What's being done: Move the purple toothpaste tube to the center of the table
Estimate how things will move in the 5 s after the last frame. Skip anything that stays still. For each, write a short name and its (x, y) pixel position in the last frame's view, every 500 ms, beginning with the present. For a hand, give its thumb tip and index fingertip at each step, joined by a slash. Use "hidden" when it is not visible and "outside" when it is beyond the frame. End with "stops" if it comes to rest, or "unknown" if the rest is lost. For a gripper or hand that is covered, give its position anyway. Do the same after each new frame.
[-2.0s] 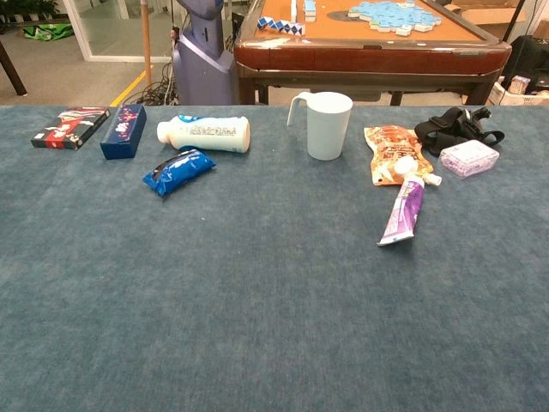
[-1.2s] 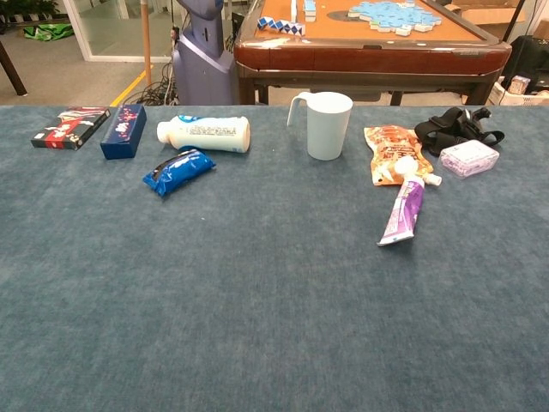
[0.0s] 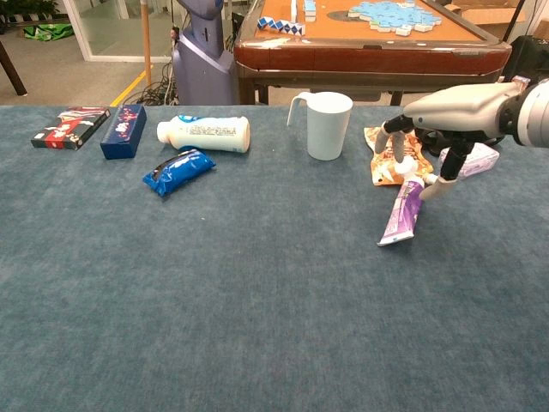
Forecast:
purple toothpaste tube: (404, 207) (404, 207) (427, 217) (435, 227) (440, 229) (440, 236) (440, 239) (440, 239) (439, 238) (432, 233) (432, 233)
right robot hand: (421, 197)/(377, 152) (403, 220)/(370, 172) (438, 235)/(400, 184) (461, 221)/(423, 168) (481, 248)/(437, 193) (494, 283)/(437, 216) (510, 271)/(438, 198) (503, 238)/(432, 171) (458, 246)/(391, 182) (425, 242)/(363, 175) (444, 245)/(416, 209)

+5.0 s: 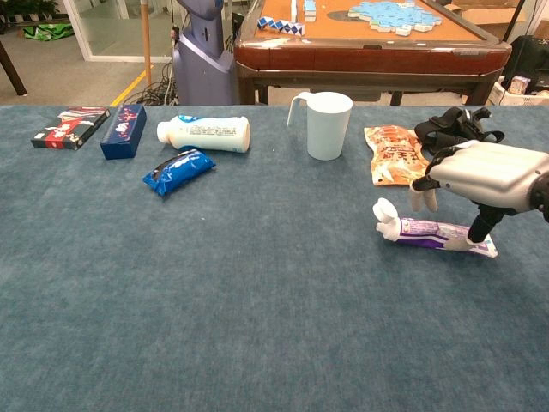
purple toothpaste tube: (432, 233) (432, 233) (436, 233) (420, 209) (371, 191) (307, 199) (278, 206) (277, 192) (274, 183) (277, 180) (232, 192)
left robot hand: outside outside outside outside (5, 152)/(85, 81) (90, 184)/(179, 133) (126, 208)/(211, 161) (116, 219)/(197, 173) (94, 200)/(166, 153) (54, 143)/(107, 93) (9, 43)/(60, 24)
right robot hand: (444, 245)/(416, 209) (434, 248)/(421, 221) (432, 241)/(426, 221) (419, 215)/(409, 195) (370, 198)/(354, 175) (307, 206)/(292, 183) (278, 213)/(265, 189) (278, 199)/(265, 174) (276, 189)/(264, 163) (279, 187)/(268, 159) (236, 200)/(231, 170)

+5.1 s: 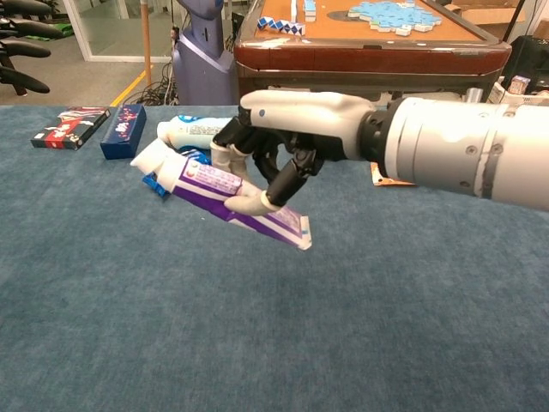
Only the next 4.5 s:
purple toothpaste tube: (221, 195) (157, 195) (119, 192) (99, 185) (101, 187) (122, 194) (209, 216) (290, 245) (284, 258) (285, 258)
left robot hand: (0, 21)/(51, 10) (13, 0)/(94, 0) (26, 0)/(131, 5) (51, 0)/(154, 8) (52, 0)/(157, 7) (38, 0)/(152, 1) (1, 4)/(120, 11) (3, 25)/(91, 37) (0, 47)/(81, 51) outside
right robot hand: (226, 203)/(221, 173) (158, 206)/(163, 175) (118, 201)/(130, 173) (97, 193)/(110, 167) (97, 193)/(111, 169) (116, 197)/(128, 174) (205, 221)/(204, 196) (294, 238)/(280, 207) (355, 193)/(316, 138) (504, 127)/(470, 74)

